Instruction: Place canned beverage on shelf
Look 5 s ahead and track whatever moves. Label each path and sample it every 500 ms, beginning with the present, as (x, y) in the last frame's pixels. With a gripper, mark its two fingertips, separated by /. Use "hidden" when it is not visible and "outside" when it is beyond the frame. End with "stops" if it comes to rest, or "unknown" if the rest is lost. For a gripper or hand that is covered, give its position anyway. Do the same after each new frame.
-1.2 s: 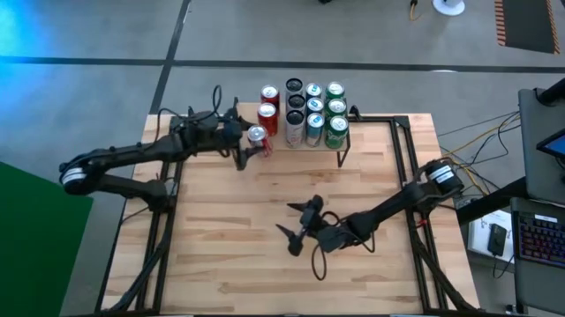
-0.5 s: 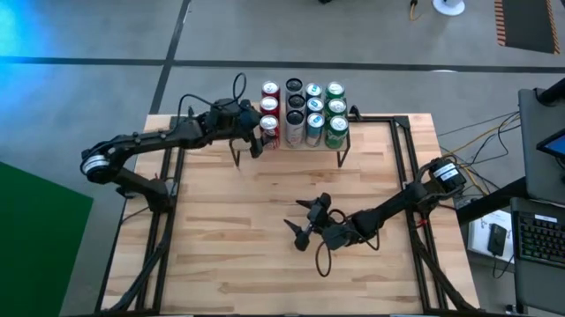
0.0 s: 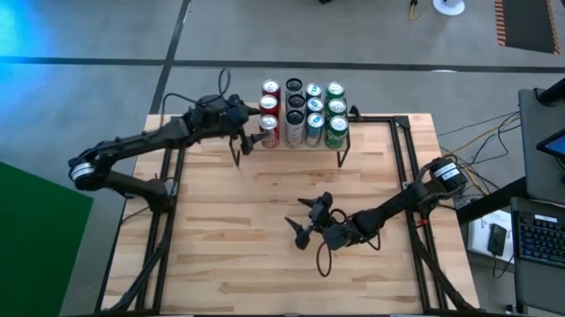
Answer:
robot's left gripper: (263, 112)/(270, 132) (232, 130)/(237, 151) (233, 152)/(234, 167) (228, 160)/(228, 161) (226, 160)/(226, 160) (222, 165)/(222, 165) (223, 170)/(223, 170) (223, 168)/(223, 168) (225, 170)/(225, 170) (228, 172)/(228, 172) (223, 174)/(223, 174)
robot's right gripper: (285, 217)/(296, 200) (307, 213)/(312, 194) (339, 195)/(339, 194) (359, 188)/(359, 188) (360, 178)/(360, 178) (356, 176)/(356, 176) stops

